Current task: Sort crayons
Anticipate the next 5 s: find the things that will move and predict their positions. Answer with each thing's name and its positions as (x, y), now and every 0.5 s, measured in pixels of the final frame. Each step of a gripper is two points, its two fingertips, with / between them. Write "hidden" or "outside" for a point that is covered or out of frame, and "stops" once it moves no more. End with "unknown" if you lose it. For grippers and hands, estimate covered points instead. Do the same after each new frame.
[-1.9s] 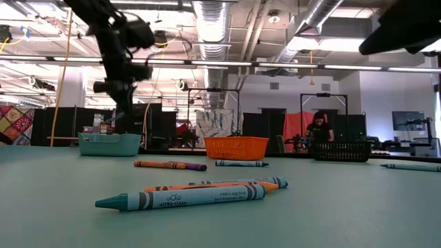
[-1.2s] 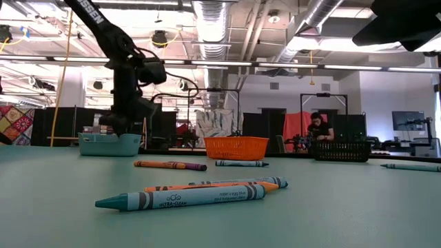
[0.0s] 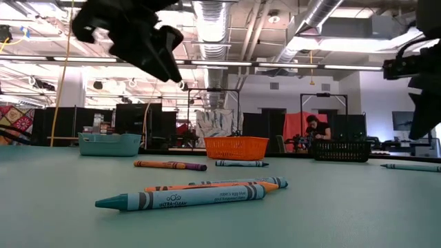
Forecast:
sea green crayon: (411, 167) (411, 167) (411, 167) (387, 151) (338, 56) hidden hidden hidden hidden hidden (208, 30)
robot's left gripper: (180, 81)/(171, 82) (172, 86)/(155, 86) (165, 85)/(147, 84) (185, 69)/(173, 70) outside outside outside outside outside outside (225, 11)/(225, 12)
robot's right gripper: (416, 137)/(420, 135) (419, 156)/(423, 154) (415, 179)/(417, 176) (399, 161)/(399, 161) (317, 51)/(317, 51) outside outside outside outside outside (269, 22)/(269, 25)

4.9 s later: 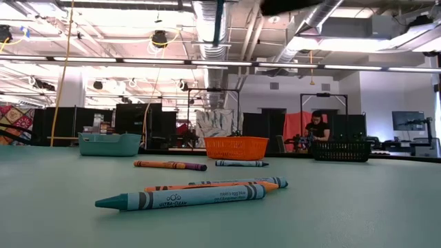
sea green crayon: (219, 17) (164, 83) (132, 114) (123, 132) hidden hidden hidden hidden hidden hidden hidden
dark blue crayon: (242, 163) (242, 163) (242, 163) (242, 163) (242, 163) (242, 163) (242, 163) (242, 163) (243, 164) (258, 167) (272, 169)
robot's left gripper: outside (174, 86)/(174, 87) (143, 111)/(143, 111) (132, 133)/(132, 133) (129, 136)/(127, 139) (168, 114)/(167, 116) (222, 135)/(219, 139) (238, 153)/(235, 156) (236, 158)/(233, 159) (234, 166)/(232, 167) (244, 139)/(242, 141)
robot's right gripper: (262, 6)/(262, 11) (319, 67)/(314, 73) (360, 84)/(352, 95) (352, 71)/(346, 85) (358, 70)/(351, 84) (348, 74)/(342, 86) (359, 70)/(351, 83) (367, 67)/(358, 81) (363, 66)/(354, 79) (369, 70)/(359, 83) (373, 77)/(362, 87)

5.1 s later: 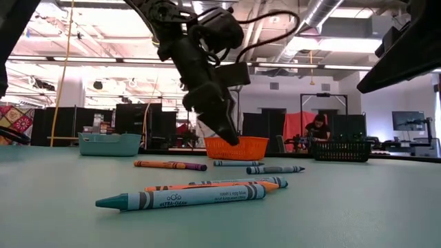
dark blue crayon: (275, 169) (282, 170) (289, 170) (296, 171) (296, 171) (296, 171) (296, 171) (296, 171) (293, 171) (285, 171) (285, 171)
light blue crayon: (238, 163) (239, 163) (240, 163) (240, 163) (190, 145) (139, 127) (116, 129) hidden hidden hidden hidden
teal crayon: (238, 185) (247, 184) (255, 184) (263, 184) (263, 184) (263, 184) (263, 184) (263, 184) (260, 184) (244, 185) (238, 185)
robot's left gripper: (239, 143)/(238, 144) (233, 161)/(232, 162) (230, 175)/(230, 175) (227, 171)/(227, 171) (175, 114)/(175, 114) (123, 104)/(123, 104) (112, 129)/(111, 130) (123, 119)/(122, 123) (146, 108)/(144, 110) (147, 98)/(144, 100) (150, 90)/(147, 92)
robot's right gripper: (373, 79)/(363, 88) (371, 81)/(361, 89) (364, 82)/(355, 90) (365, 82)/(355, 90) (367, 96)/(358, 103) (359, 95)/(351, 102) (341, 93)/(336, 101) (326, 108)/(320, 110) (310, 135)/(302, 135) (310, 196)/(301, 191) (307, 179)/(307, 178)

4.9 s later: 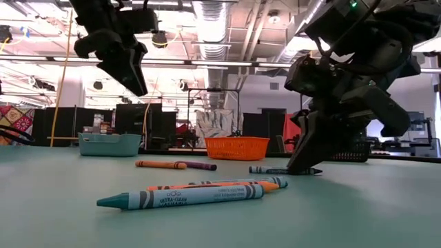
dark blue crayon: (285, 171) hidden hidden hidden hidden hidden hidden hidden (140, 74) (127, 102) (121, 125)
robot's left gripper: (146, 94)/(142, 96) (196, 17)/(192, 13) outside outside outside outside outside outside (170, 49)/(170, 49) (135, 97)/(135, 97) (127, 128)/(127, 128)
robot's right gripper: (306, 187)/(306, 186) (286, 84)/(286, 84) outside outside outside outside outside outside (311, 86)/(307, 89) (334, 153)/(329, 149) (337, 141)/(330, 141)

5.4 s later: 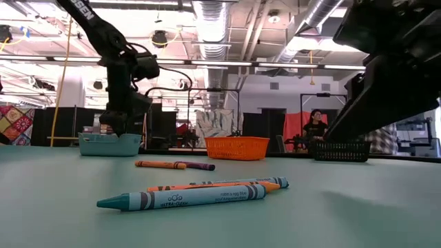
teal crayon: (239, 185) (239, 185) (239, 185) (244, 184) (251, 183) (259, 182) (259, 182) (257, 182) (255, 181) (254, 181) (247, 151)
robot's left gripper: (124, 134)/(122, 137) (140, 111)/(140, 113) (143, 103)/(138, 101) (115, 122)/(106, 120) (78, 147)/(53, 144) (75, 173)/(43, 172) (79, 171)/(48, 170) (84, 165)/(56, 163) (85, 163)/(57, 160) (91, 154)/(63, 150) (105, 142)/(81, 140)
robot's right gripper: (333, 140)/(326, 140) (299, 132)/(297, 132) (241, 108)/(246, 111) (205, 136)/(210, 137) (242, 148)/(230, 140) (277, 185)/(264, 177) (269, 141)/(262, 135) (291, 176)/(279, 168) (293, 186)/(284, 177) (297, 192)/(296, 191) (298, 173)/(298, 173)

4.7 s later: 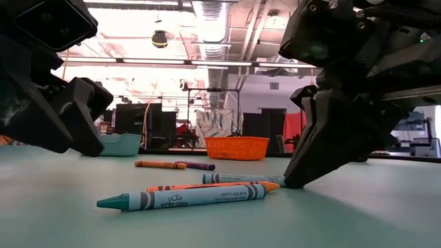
teal crayon: (253, 181) (244, 137) (221, 50) hidden hidden hidden hidden (189, 114) (154, 116) (129, 118) hidden
robot's left gripper: (95, 150)/(68, 147) (131, 109)/(114, 105) outside outside outside outside outside (206, 95)/(206, 96) (155, 118)/(155, 119) (128, 120)/(128, 120) (114, 136)/(114, 137)
robot's right gripper: (299, 194)/(299, 194) (288, 145)/(288, 145) (246, 45)/(246, 45) outside outside outside outside (292, 72)/(292, 73) (348, 122)/(349, 122) (350, 115)/(351, 118) (351, 115)/(351, 118)

